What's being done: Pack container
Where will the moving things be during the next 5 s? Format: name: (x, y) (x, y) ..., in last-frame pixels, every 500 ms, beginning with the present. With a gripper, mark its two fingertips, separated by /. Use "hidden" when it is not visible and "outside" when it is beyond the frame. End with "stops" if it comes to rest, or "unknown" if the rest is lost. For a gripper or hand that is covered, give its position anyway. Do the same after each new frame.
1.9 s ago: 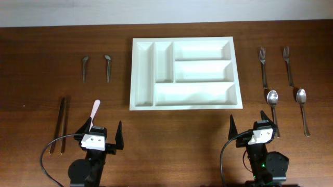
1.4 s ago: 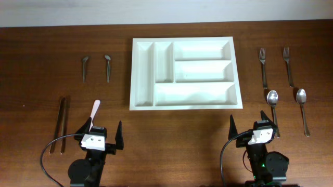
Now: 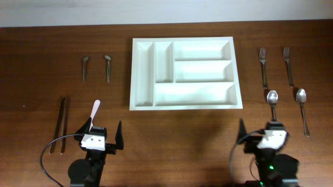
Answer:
robot's right gripper: (242, 119)/(272, 119) (279, 112)/(318, 117) (272, 92)/(307, 85) (286, 101)/(318, 100) (281, 99)/(308, 98) (271, 107)/(294, 106) (268, 110)/(291, 108) (265, 115)/(288, 114) (263, 111)/(286, 111) (270, 112)/(278, 112) (274, 112)/(274, 112)

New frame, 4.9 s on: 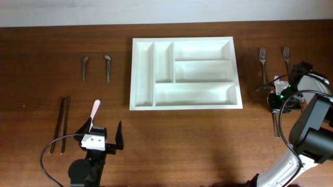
large metal spoon: (274, 112) (275, 104) (262, 71) (233, 44) (213, 40) (204, 50) (201, 56) stops
robot's right gripper: (274, 112)/(274, 112) (273, 110)/(273, 110) (266, 57)/(266, 57) (227, 38)/(227, 38) (215, 40)/(215, 40) (207, 46)/(207, 48) (205, 47)/(205, 49) (218, 31)/(224, 45) (287, 33)/(313, 42) (308, 76)/outside (303, 108)/(327, 108)

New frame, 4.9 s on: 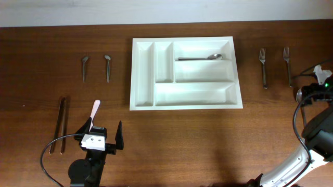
large metal spoon: (303, 110) (303, 110) (303, 110) (303, 110) (303, 110) (303, 110) (303, 110) (301, 109) (295, 89) (270, 36) (226, 28)
robot's right gripper: (304, 105)/(328, 105) (298, 106)/(322, 106) (293, 109)/(316, 109) (291, 109)/(314, 109) (291, 109)/(313, 110) (290, 110)/(312, 110) (298, 110)/(304, 110) (301, 110)/(301, 110) (299, 81)/(299, 81) (270, 28)/(271, 28) (224, 24)/(224, 24)

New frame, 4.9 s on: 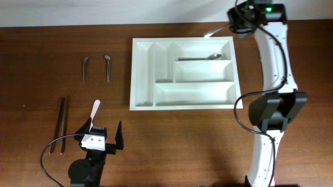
large metal spoon: (228, 26) (216, 37) (205, 47) (203, 49) (202, 50) stops
robot's right gripper: (231, 22)/(231, 22) (209, 38)/(209, 38) (208, 46)/(208, 46) (207, 35)/(209, 43) (243, 17)/(259, 27) (265, 49)/(289, 51) (258, 64)/(280, 64) (257, 65)/(279, 64) (256, 69)/(277, 68) (255, 71)/(276, 70) (260, 69)/(272, 68)

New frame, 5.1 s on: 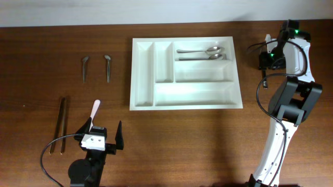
metal fork: (264, 68) (265, 68) (267, 56) (251, 40) (221, 45) (206, 52) (204, 64) (203, 70) (202, 73) stops
robot's right gripper: (260, 68)/(270, 68) (264, 68)/(264, 68) (267, 53)/(267, 53) (249, 36)/(249, 36) (218, 44)/(218, 44) (204, 51)/(204, 52) (205, 65)/(205, 65) (208, 62)/(208, 66) (227, 50)/(239, 63) (245, 45)/(269, 50) (284, 54)/(308, 58)

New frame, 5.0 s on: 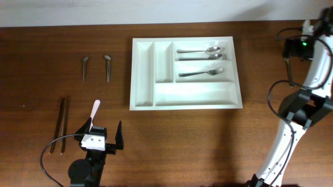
metal fork: (288, 66) (288, 66) (288, 66) (288, 66) (288, 66) (288, 66) (288, 66) (288, 63) (298, 46) (270, 30) (234, 35)
robot's right gripper: (284, 54)/(308, 58) (287, 58)/(310, 59) (282, 64)/(305, 65) (278, 69)/(300, 69) (279, 69)/(299, 69) (277, 69)/(297, 70) (281, 69)/(290, 69) (286, 68)/(286, 68) (297, 44)/(297, 44) (268, 28)/(268, 28) (228, 37)/(228, 37)

